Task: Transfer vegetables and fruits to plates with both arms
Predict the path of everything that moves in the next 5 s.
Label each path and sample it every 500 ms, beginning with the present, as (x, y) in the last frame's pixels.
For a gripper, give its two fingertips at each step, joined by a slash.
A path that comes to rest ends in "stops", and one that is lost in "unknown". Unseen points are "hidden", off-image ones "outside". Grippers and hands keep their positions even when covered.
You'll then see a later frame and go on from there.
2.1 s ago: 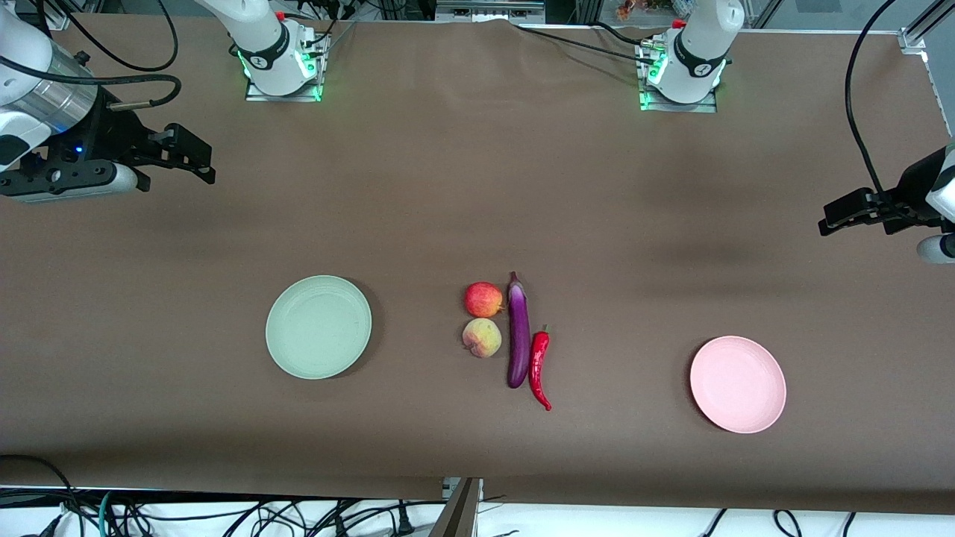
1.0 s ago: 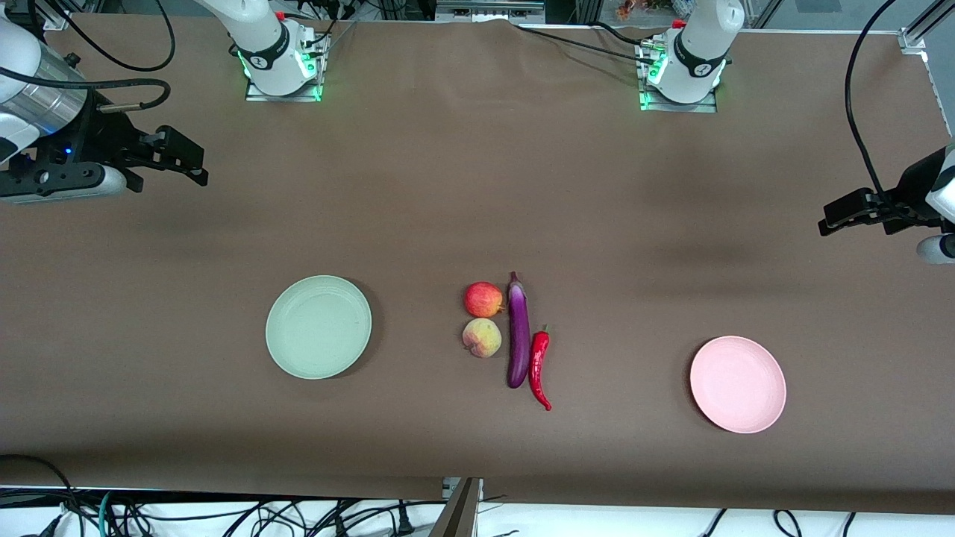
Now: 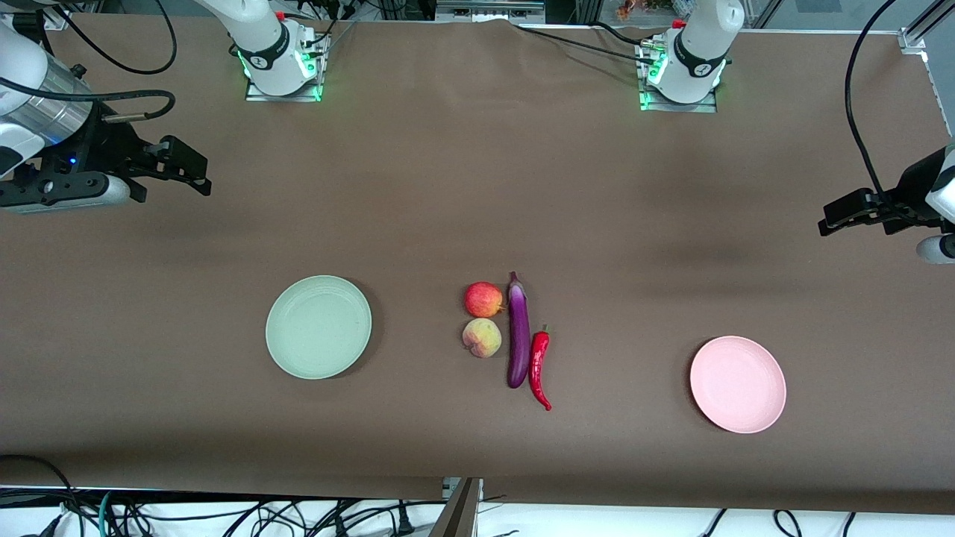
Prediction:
robot's left gripper: (821, 230)/(881, 228) (821, 230)/(881, 228) (819, 230)/(879, 228) (806, 229)/(865, 229) (768, 229)/(826, 232) (725, 245)/(779, 249) (624, 303)/(673, 302) (561, 338)/(604, 337) (544, 348)/(584, 348) (529, 348)/(568, 349) (538, 352)/(563, 353)
robot's right gripper: (147, 197)/(206, 191) (148, 196)/(207, 190) (148, 195)/(207, 188) (148, 194)/(207, 188) (148, 194)/(207, 187) (177, 184)/(236, 174) (222, 236)/(273, 230) (334, 267)/(378, 271) (435, 266)/(473, 278) (457, 272)/(491, 287) (467, 276)/(498, 293)

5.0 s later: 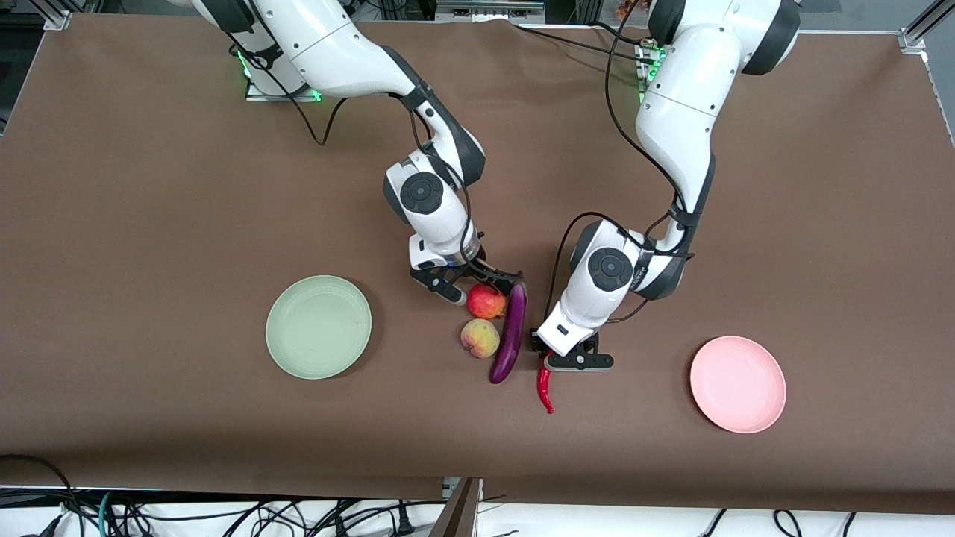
red pomegranate: (486, 301) (482, 297) (488, 301) (483, 304) (478, 307) (443, 311) (347, 317) hidden hidden (307, 294) (309, 294)
yellow-pink peach: (480, 339) (482, 337) (481, 339) (478, 341) (476, 343) (476, 339) (480, 323) (483, 316) (487, 311) (488, 316) (485, 333)
red chili pepper: (545, 373) (606, 402) (706, 414) (715, 405) (720, 395) (724, 388) stops
robot's left gripper: (539, 353)/(562, 354) (584, 382)/(597, 381) (690, 397)/(703, 397) (729, 392)/(742, 394) (713, 385)/(747, 391) (632, 378)/(672, 386) (547, 353)/(586, 361) (498, 324)/(536, 336) (502, 323)/(539, 335) (506, 328)/(543, 339) (527, 343)/(558, 350)
robot's right gripper: (468, 275)/(499, 293) (472, 273)/(502, 293) (470, 281)/(501, 299) (470, 286)/(501, 303) (464, 300)/(490, 314) (443, 301)/(469, 318) (332, 316)/(363, 326) (294, 313)/(331, 320) (352, 300)/(386, 317) (383, 298)/(416, 317) (399, 298)/(431, 319)

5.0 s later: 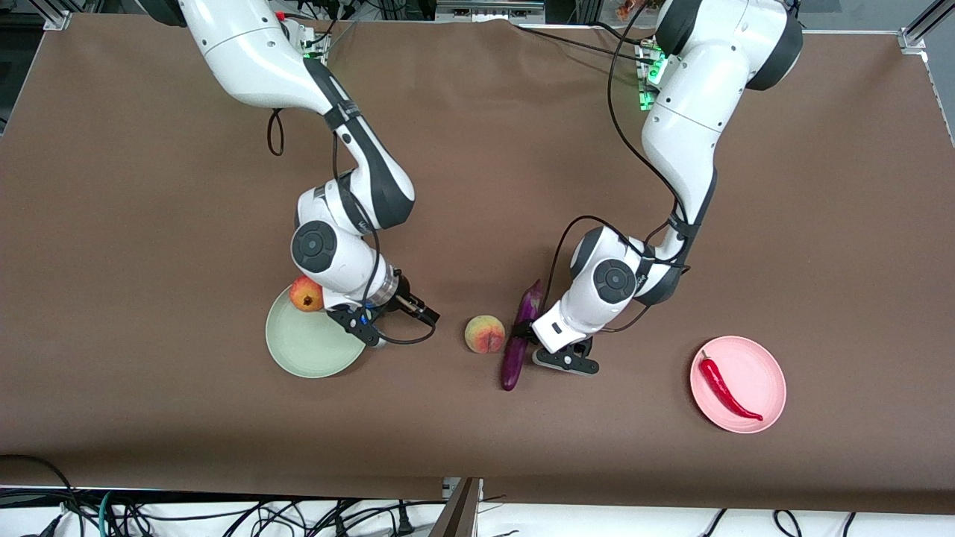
yellow-pink peach: (485, 334) (485, 340) (485, 343) (486, 342) (483, 339) (464, 337) (399, 335) (342, 332) stops
purple eggplant: (519, 337) (519, 340) (519, 342) (517, 342) (537, 352) (602, 377) (696, 384) (773, 388) (746, 379) stops
robot's left gripper: (529, 344)/(558, 351) (529, 351)/(566, 359) (529, 348)/(568, 357) (513, 319)/(550, 330) (520, 317)/(534, 321) (600, 352)/(615, 357) (725, 372)/(742, 376) (757, 358)/(773, 360) (733, 351)/(748, 352) (729, 357)/(766, 361) (769, 377)/(817, 381)
robot's right gripper: (401, 298)/(433, 319) (444, 307)/(469, 332) (473, 324)/(493, 350) (473, 328)/(493, 354) (474, 327)/(494, 352) (450, 329)/(472, 346) (346, 325)/(376, 334) (318, 324)/(357, 331) (293, 309)/(335, 317) (217, 215)/(270, 219) (169, 190)/(225, 188)

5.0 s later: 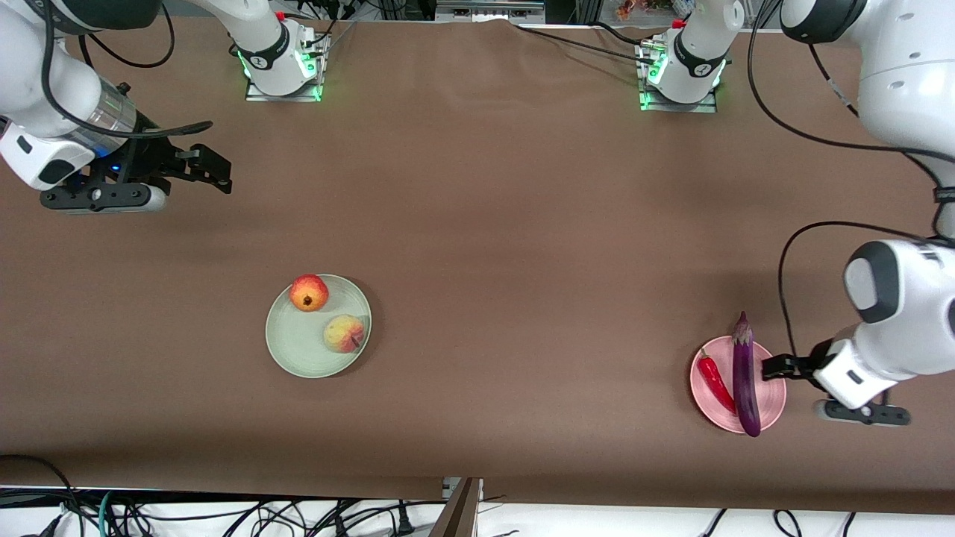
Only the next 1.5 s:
robot's left gripper: (766, 376)/(813, 380) (825, 336)/(883, 342) (839, 262)/(906, 263) (796, 211)/(859, 213)
robot's right gripper: (170, 190)/(226, 188) (162, 182)/(219, 179) (156, 178)/(213, 174) (145, 178)/(204, 175)

